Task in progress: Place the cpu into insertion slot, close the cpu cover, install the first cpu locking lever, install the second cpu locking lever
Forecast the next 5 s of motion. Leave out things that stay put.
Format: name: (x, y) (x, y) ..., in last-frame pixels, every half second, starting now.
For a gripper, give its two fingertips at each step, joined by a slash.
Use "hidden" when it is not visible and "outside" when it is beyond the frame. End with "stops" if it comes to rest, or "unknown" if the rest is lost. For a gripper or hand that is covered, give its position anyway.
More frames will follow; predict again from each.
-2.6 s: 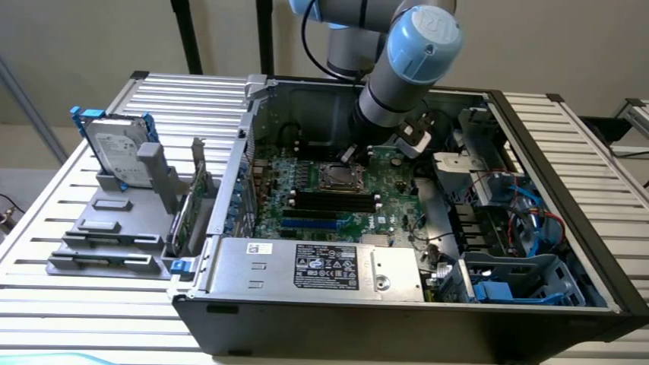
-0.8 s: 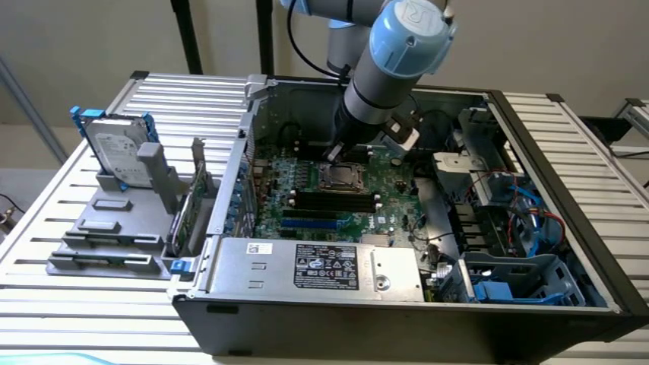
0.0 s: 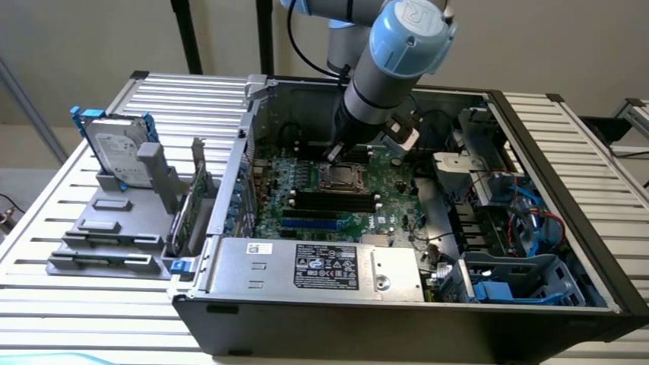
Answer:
gripper: (336, 162)/(336, 162) (336, 162)/(336, 162) (337, 162)/(337, 161) (338, 163)/(338, 162) (339, 165)/(339, 165) (336, 170)/(336, 169) (331, 173)/(331, 173) (324, 174)/(324, 174) (322, 175)/(323, 175) (322, 177)/(322, 177) (319, 181)/(320, 180)

